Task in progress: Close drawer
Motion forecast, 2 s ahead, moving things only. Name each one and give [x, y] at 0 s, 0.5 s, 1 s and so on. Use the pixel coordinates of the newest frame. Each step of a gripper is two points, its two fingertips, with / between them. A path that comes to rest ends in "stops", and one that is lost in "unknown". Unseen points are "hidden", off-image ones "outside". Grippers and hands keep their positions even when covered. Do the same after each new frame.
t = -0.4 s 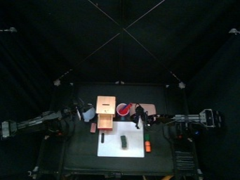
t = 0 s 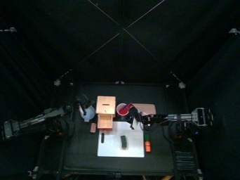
wooden drawer with red front: [105, 122] [105, 122] [105, 122] [105, 119] [106, 110]
robot's left gripper: [94, 103]/[94, 103] [107, 88]/[107, 88] [109, 91]/[109, 91] [109, 93]/[109, 93] [110, 94]/[110, 94]
robot's right gripper: [124, 122]/[124, 120] [114, 133]/[114, 131] [108, 138]/[108, 136] [103, 133]/[104, 131] [104, 118]/[105, 117]

